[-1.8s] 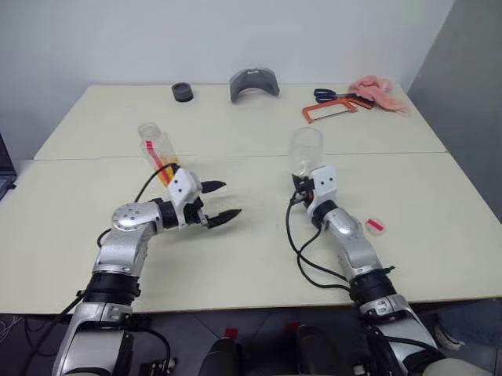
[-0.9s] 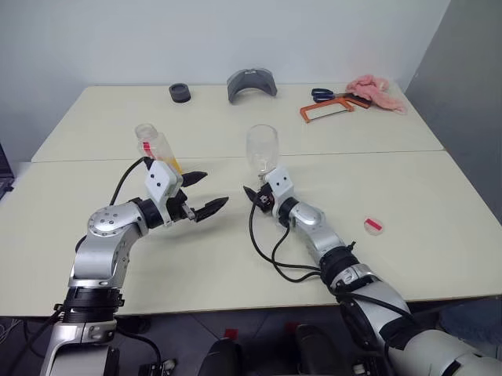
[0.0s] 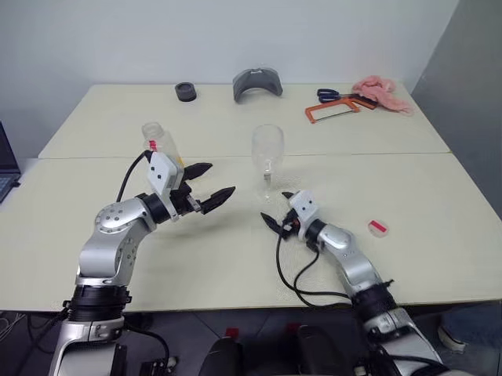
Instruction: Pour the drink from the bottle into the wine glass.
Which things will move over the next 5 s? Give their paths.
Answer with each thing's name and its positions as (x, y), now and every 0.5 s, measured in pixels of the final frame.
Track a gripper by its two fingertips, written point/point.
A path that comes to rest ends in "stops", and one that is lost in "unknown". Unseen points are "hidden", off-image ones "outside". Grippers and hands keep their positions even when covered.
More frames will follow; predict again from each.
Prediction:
clear wine glass: (267, 157) (274, 157) (280, 158) stops
clear bottle with red stripe: (165, 151) (173, 152) (180, 153) (181, 153) (181, 152) (194, 142) (229, 118) (249, 108) (251, 105) (253, 103) (255, 99)
left gripper: (213, 164)/(236, 187) (181, 169)/(211, 182) (149, 173)/(185, 176) (151, 164)/(190, 167) (156, 157)/(194, 160) (176, 137)/(210, 144) (216, 111)/(244, 123) (245, 98)/(260, 119) (255, 93)/(256, 121) (258, 91)/(254, 121) (259, 85)/(253, 117)
right gripper: (260, 212)/(282, 193) (265, 217)/(287, 193) (270, 222)/(292, 193) (266, 221)/(288, 189) (262, 216)/(284, 181) (267, 205)/(290, 171) (286, 190)/(313, 160) (299, 183)/(329, 157) (306, 185)/(336, 161) stops

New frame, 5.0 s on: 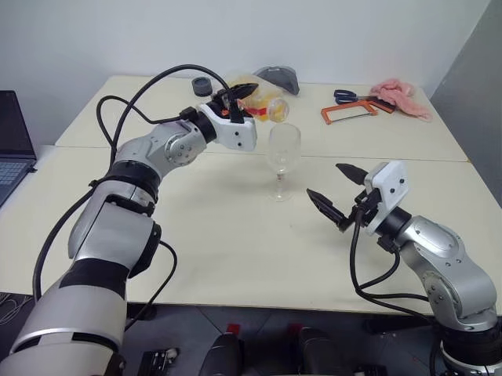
clear bottle with red stripe: (255, 99) (254, 94) (254, 91) (254, 89) (253, 88) (253, 86) (253, 83) (238, 95) (213, 115) (188, 135) (177, 153)
left gripper: (259, 85)/(253, 117) (258, 81)/(253, 113) (259, 76)/(253, 109) (258, 76)/(252, 109) (258, 75)/(252, 108) (258, 73)/(252, 106) (258, 72)/(252, 105) (238, 85)/(239, 111) (203, 108)/(218, 123) (169, 131)/(197, 135) (155, 150)/(187, 152)
right gripper: (307, 189)/(336, 164) (302, 193)/(330, 168) (301, 189)/(331, 165) (301, 187)/(332, 163) (304, 185)/(335, 161) (312, 182)/(343, 158) (320, 180)/(351, 155) (307, 185)/(336, 157) (286, 194)/(311, 164) (264, 203)/(287, 170) (244, 199)/(267, 168)

